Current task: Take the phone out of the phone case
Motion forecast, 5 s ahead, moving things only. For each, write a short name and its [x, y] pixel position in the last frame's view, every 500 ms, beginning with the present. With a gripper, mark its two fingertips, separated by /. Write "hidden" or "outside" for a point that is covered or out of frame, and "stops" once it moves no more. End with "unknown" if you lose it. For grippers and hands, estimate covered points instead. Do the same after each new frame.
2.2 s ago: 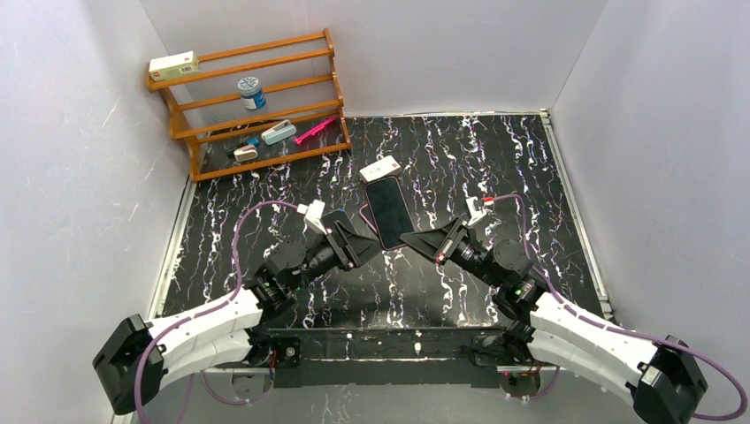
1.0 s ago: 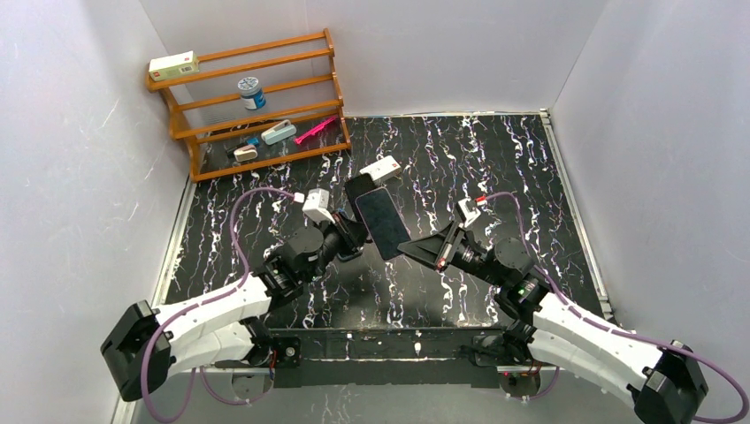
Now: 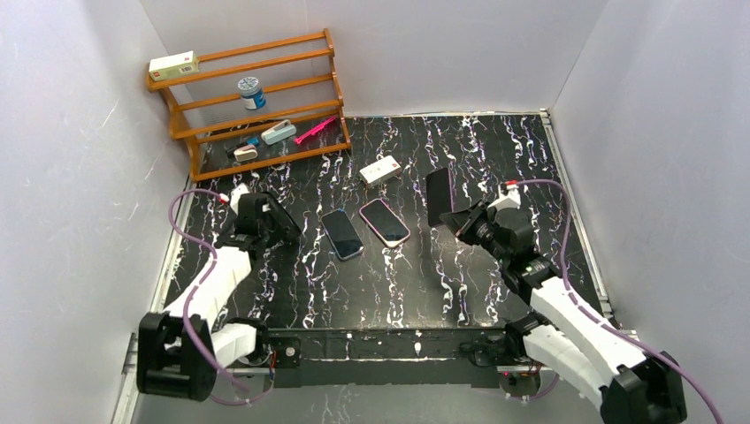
dark phone with purple edge: [439, 197] [440, 204] [440, 212] [441, 219] stops
black phone: [384, 223] [384, 223] [384, 223] [384, 223] [384, 223] [384, 223] [384, 223] [384, 223] [383, 231] [385, 251] [372, 258]
pale pink phone case: [384, 223] [384, 223] [384, 223] [384, 223] [384, 223] [384, 223] [384, 223] [384, 223] [383, 231] [385, 251] [372, 258]
robot's left gripper: [281, 230]/[283, 228] [274, 245]/[286, 231] [254, 248]/[278, 224] [256, 238]/[284, 221] [264, 235]/[292, 222] [267, 235]/[295, 223] [266, 235]/[295, 223] [266, 235]/[295, 223] [268, 234]/[296, 222] [293, 247]/[314, 232] [318, 245]/[335, 231]
robot's right gripper: [442, 216]/[442, 216] [450, 216]/[450, 216] [447, 226]/[447, 226] [442, 228]/[449, 238] [452, 228]/[471, 244] [422, 222]/[445, 222] [384, 232]/[407, 222] [371, 231]/[393, 218] [373, 232]/[391, 220] [385, 255]/[405, 243] [360, 265]/[380, 249]

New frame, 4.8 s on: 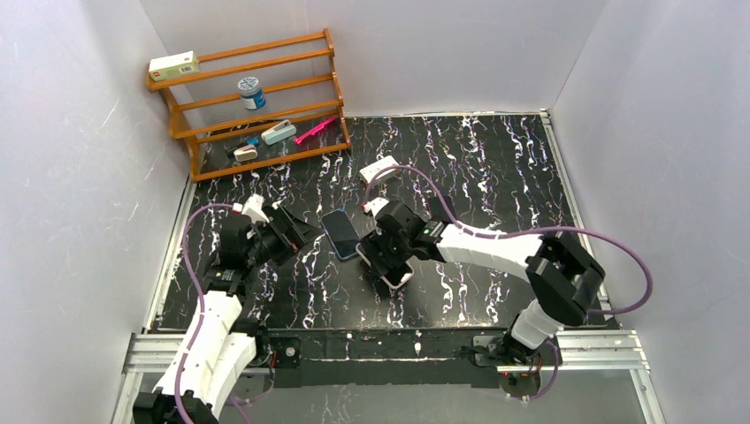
black phone: [386, 262] [368, 256] [367, 254] [361, 247] [352, 232] [352, 223] [352, 223] [352, 223] [353, 225] stops
pale pink phone case: [386, 262] [368, 256] [367, 254] [361, 247] [352, 232] [352, 223] [352, 223] [352, 223] [353, 225] stops
robot's left gripper: [304, 245]/[322, 230] [330, 246]/[347, 233] [354, 247]/[359, 243] [350, 239]/[351, 238] [342, 221]/[343, 220] [340, 215]/[340, 213] [341, 215]/[340, 214] [341, 216]/[341, 215] [344, 219]/[344, 218] stops
robot's right gripper: [374, 267]/[393, 253] [355, 266]/[374, 249] [352, 263]/[371, 246] [357, 256]/[380, 238] [379, 258]/[394, 252] [370, 257]/[376, 255] [367, 251]/[370, 249] [369, 248]/[370, 247] [371, 245]/[372, 245] [368, 253]/[370, 251] [369, 257]/[370, 256]

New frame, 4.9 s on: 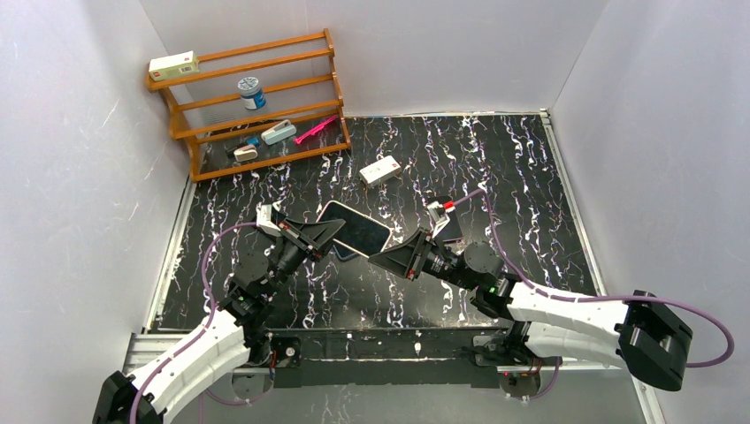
black phone: [355, 230] [354, 227] [352, 225] [350, 222] [348, 221] [347, 220] [352, 224] [369, 240] [380, 246] stops
pale pink phone case: [355, 230] [354, 227] [352, 225] [350, 222] [348, 221] [347, 220] [352, 224] [369, 240] [380, 246] stops
robot's left gripper: [345, 221]/[344, 220] [345, 220]/[345, 219] [343, 218]/[342, 216] [343, 215]/[342, 214] [339, 214]/[339, 212] [338, 213]/[338, 211] [345, 218]/[344, 217] [362, 232]/[361, 231] [378, 232]/[379, 231] stops
robot's right gripper: [369, 257]/[370, 256] [367, 256]/[369, 253] [368, 250]/[369, 247] [369, 250]/[368, 247] [367, 248]/[366, 248] [369, 246]/[369, 245] [374, 238]/[374, 238] [388, 234]/[391, 232] [404, 263]/[409, 256] [407, 278]/[407, 269] [406, 279]/[405, 272]

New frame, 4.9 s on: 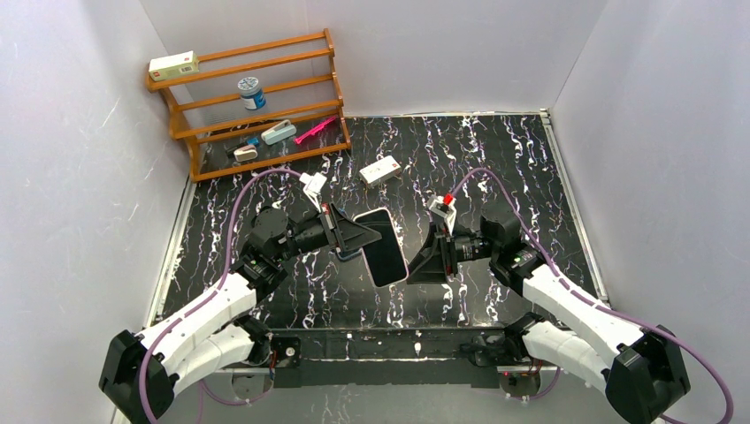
black phone: [381, 247] [382, 248] [381, 249] [379, 250] [373, 250] [369, 247] [365, 244] [360, 238] stops
pale pink phone case: [381, 247] [382, 248] [381, 249] [379, 250] [373, 250] [369, 247] [365, 244] [360, 238] stops
robot's left gripper: [381, 234]/[382, 235] [381, 235]/[382, 236] [382, 236]/[382, 236] [382, 238]/[382, 239] [375, 242]/[376, 243] [376, 247]/[375, 248] [366, 237]/[368, 238] [353, 219]/[354, 219] stops
robot's right gripper: [406, 279]/[405, 271] [406, 281]/[404, 273] [403, 280]/[402, 276] [402, 279]/[402, 279] [396, 278]/[396, 278] [385, 275]/[385, 275] [396, 269]/[398, 248] [392, 267]/[397, 262] [393, 262]/[394, 264] [389, 257]/[389, 259] [387, 255]/[387, 257]

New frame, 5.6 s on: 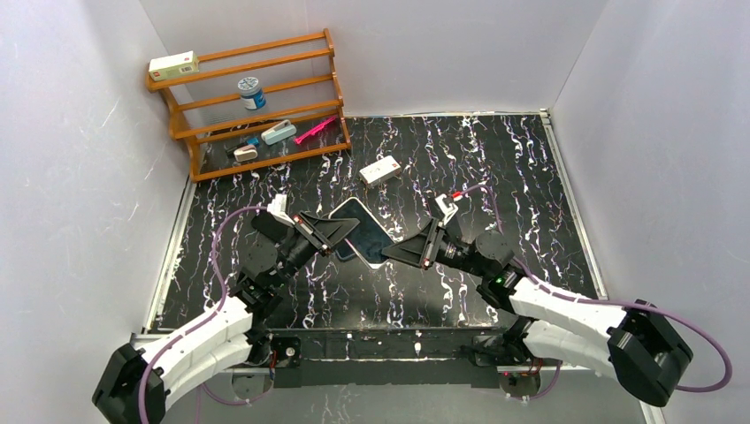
black phone: [363, 232] [363, 226] [369, 216] [373, 211] [375, 207] [376, 205] [376, 205] [377, 211] [376, 208] [369, 222] [400, 209]
pale pink phone case: [363, 232] [362, 226] [368, 216] [371, 211] [374, 207] [375, 205] [376, 205] [377, 211] [376, 208] [342, 224] [301, 230]
robot's left gripper: [359, 222]/[359, 221] [362, 227]/[362, 223] [369, 235]/[373, 233] [371, 238]/[376, 238] [374, 241]/[378, 241] [376, 242]/[382, 243] [376, 236]/[381, 234] [375, 228]/[376, 227] [376, 226]/[377, 225] [343, 235]/[345, 234] [297, 239]/[298, 237]
robot's right gripper: [382, 249]/[382, 250] [380, 240]/[380, 240] [384, 231]/[384, 231] [386, 226]/[386, 226] [388, 221]/[388, 221] [388, 221]/[388, 221] [387, 224]/[387, 224] [385, 234]/[385, 235] [383, 233]/[383, 233] [382, 243]/[382, 243] [410, 226]/[410, 226]

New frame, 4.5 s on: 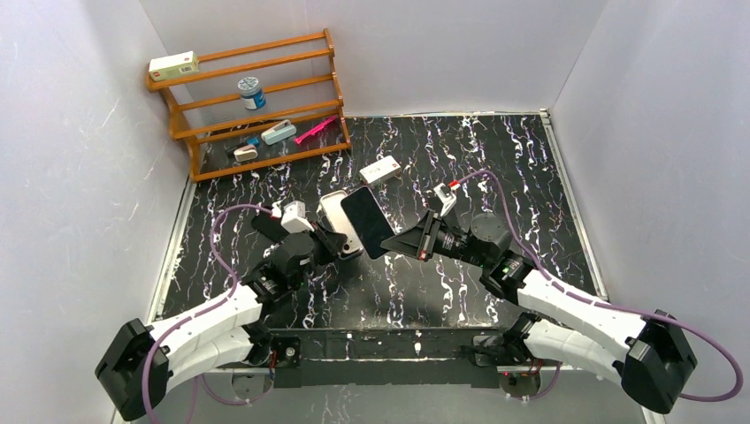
black phone: [369, 223] [400, 209] [435, 198] [451, 196] [463, 202] [470, 207] [470, 210] [469, 212] [471, 217] stops
pale pink phone case: [342, 224] [300, 230] [262, 241] [265, 249] [265, 250] stops
robot's left gripper: [342, 235]/[344, 234] [296, 239]/[297, 237] [256, 252]/[257, 250] [261, 260]/[263, 258] [262, 261]/[264, 256] [265, 255]/[266, 252] [256, 267]/[266, 243] [245, 278]/[264, 249] [244, 251]/[270, 227] [252, 248]/[280, 229] [252, 247]/[280, 227]
robot's right gripper: [382, 243]/[382, 243] [410, 226]/[411, 226] [442, 214]/[442, 214] [456, 210]/[456, 211] [466, 215]/[467, 216] [476, 221]/[477, 221] [474, 221]/[475, 222] [473, 226]/[475, 227] [474, 232]/[484, 240] [466, 225]/[490, 235] [463, 230]/[492, 234]

